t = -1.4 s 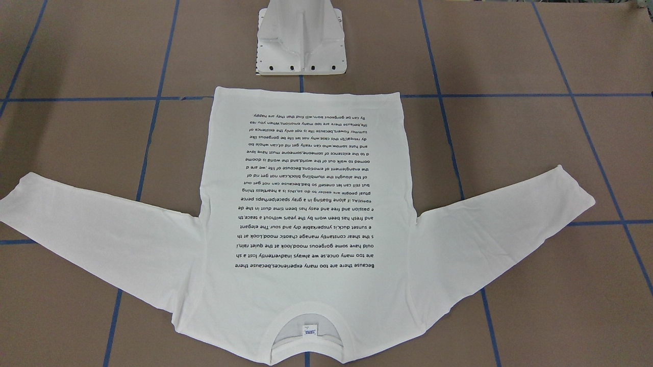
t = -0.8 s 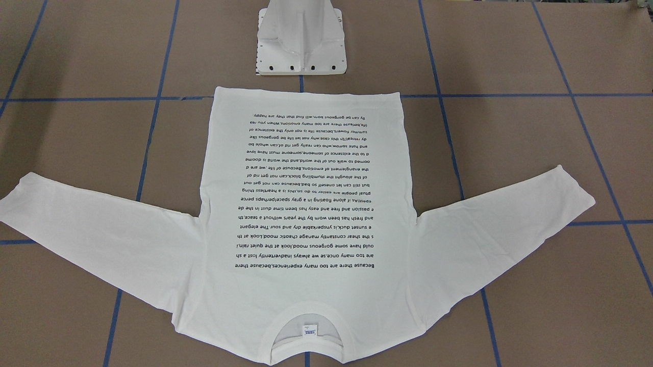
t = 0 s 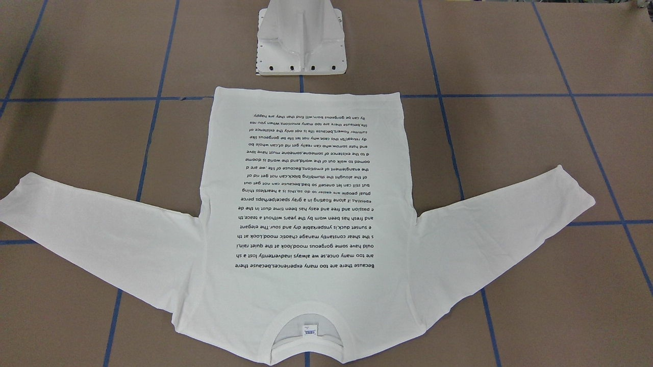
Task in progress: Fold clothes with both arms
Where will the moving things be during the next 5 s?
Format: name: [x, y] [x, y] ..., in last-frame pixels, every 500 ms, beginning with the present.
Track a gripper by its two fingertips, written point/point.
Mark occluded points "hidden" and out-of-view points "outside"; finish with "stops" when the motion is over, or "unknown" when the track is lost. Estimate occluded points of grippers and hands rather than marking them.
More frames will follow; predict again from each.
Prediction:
robot's right gripper: outside outside outside outside [12, 204]/outside [13, 208]/outside [11, 209]/outside [5, 211]/outside outside outside [15, 223]/[15, 223]

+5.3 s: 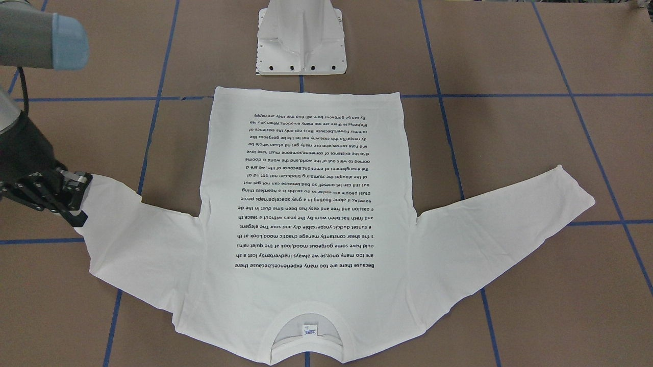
white long-sleeve shirt with black text: [316, 225] [324, 226] [331, 227] [338, 227] stops
robot's left gripper: outside outside outside outside outside outside outside [650, 174]/[609, 159] [606, 179]/[571, 164] [584, 178]/[552, 161] [575, 177]/[549, 163]
robot's right gripper: [81, 223]/[80, 223] [215, 226]/[214, 226] [323, 243]/[323, 243] [364, 247]/[363, 247] [395, 252]/[365, 246] [381, 256]/[330, 248] [274, 239]/[219, 240] [103, 208]/[45, 222] [44, 172]/outside [39, 166]/outside [39, 165]/outside

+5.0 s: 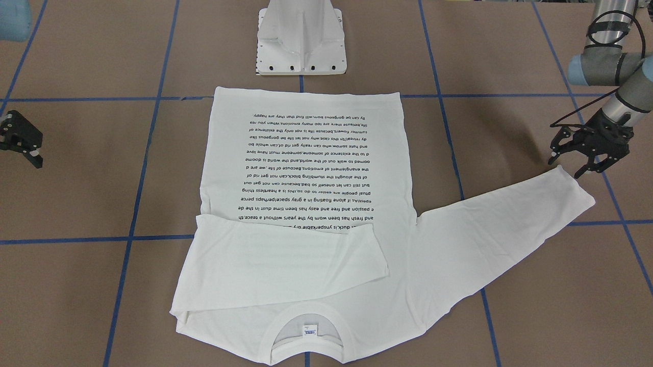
white long-sleeve shirt with black text: [339, 227] [339, 227] [339, 227] [339, 227] [336, 228] [329, 229] [317, 227] [308, 226] stops
robot's left gripper: [575, 177]/[549, 163] [572, 177]/[549, 166] [566, 175]/[554, 169] [559, 172]/[558, 172] [557, 179]/[557, 179] [549, 221]/[548, 220] [469, 238]/[468, 237] [315, 215]/[314, 214] [247, 194]/[235, 188] [270, 197]/[233, 178] [383, 217]/[344, 191]
robot's right gripper: [39, 165]/outside [38, 164]/outside [38, 164]/outside [38, 164]/outside [39, 163]/outside [38, 163]/outside [36, 164]/outside [31, 165]/outside [29, 166]/outside [48, 169]/outside [164, 193]/[113, 198]

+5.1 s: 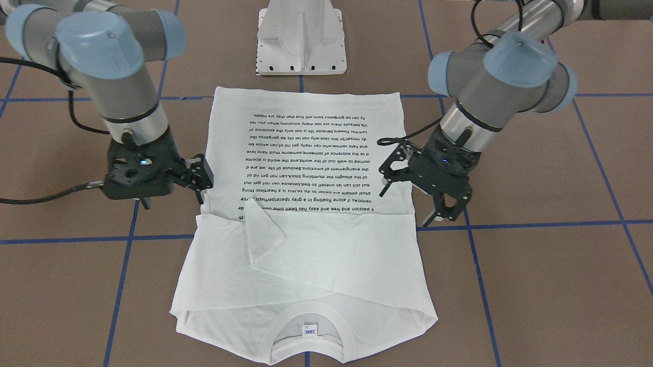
robot's left gripper: [420, 223]/[382, 196] [506, 234]/[465, 203] [514, 233]/[473, 203] [514, 232]/[474, 202] [513, 232]/[473, 202] [513, 232]/[473, 202] [513, 232]/[473, 202] [513, 232]/[473, 202] [513, 230]/[472, 201] [513, 230]/[472, 201] [505, 219]/[464, 191]
robot's right gripper: [199, 201]/[150, 206] [283, 222]/[243, 223] [299, 240]/[269, 241] [295, 242]/[271, 243] [290, 242]/[270, 243] [287, 243]/[269, 243] [279, 243]/[277, 243] [256, 245]/[256, 245] [217, 254]/[217, 254] [207, 254]/[204, 254] [230, 238]/[198, 242]

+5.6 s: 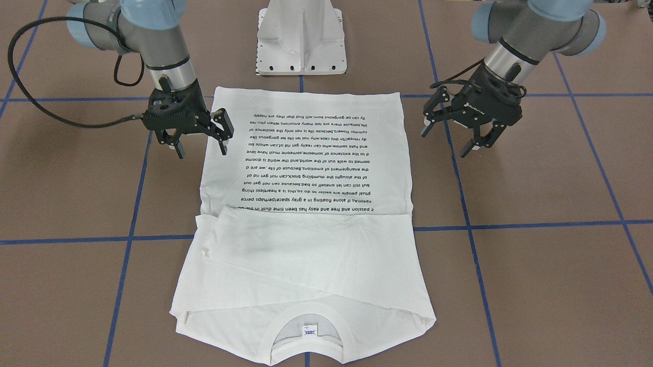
robot's left gripper: [460, 156]/[424, 137] [430, 120]/[398, 110] [416, 104]/[390, 99] [408, 101]/[392, 98] [402, 99]/[392, 97] [401, 99]/[390, 97] [394, 97]/[392, 97] [389, 87]/[388, 87] [384, 78]/[383, 78] stops
robot's right gripper: [224, 155]/[185, 158] [222, 100]/[188, 101] [227, 87]/[195, 88] [228, 87]/[196, 88] [228, 87]/[196, 87] [228, 87]/[196, 88] [228, 87]/[196, 87] [232, 85]/[201, 86] [228, 92]/[210, 92] stops

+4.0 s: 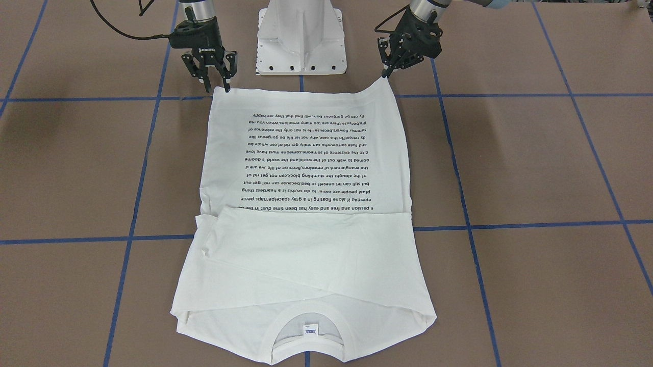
white long-sleeve shirt with black text: [305, 224] [305, 224] [305, 224] [305, 224] [305, 224] [305, 218] [304, 200] [304, 181] [303, 171] [305, 191] [307, 212]
robot's left gripper: [384, 78]/[383, 78] [384, 77]/[383, 77] [384, 77]/[383, 77] [383, 77]/[383, 76] [384, 75]/[383, 75] [383, 74]/[383, 74] [391, 48]/[390, 47] [403, 17]/[402, 17] [417, 66]/[416, 66] [431, 163]/[430, 163] [424, 237]/[423, 236]
robot's right gripper: [228, 93]/[210, 92] [224, 95]/[210, 95] [225, 95]/[212, 95] [224, 94]/[212, 94] [223, 94]/[213, 94] [218, 94]/[217, 94] [201, 51]/[200, 51] [183, 28]/[182, 28] [172, 62]/[171, 62] [176, 153]/[175, 153] [195, 239]/[194, 239]

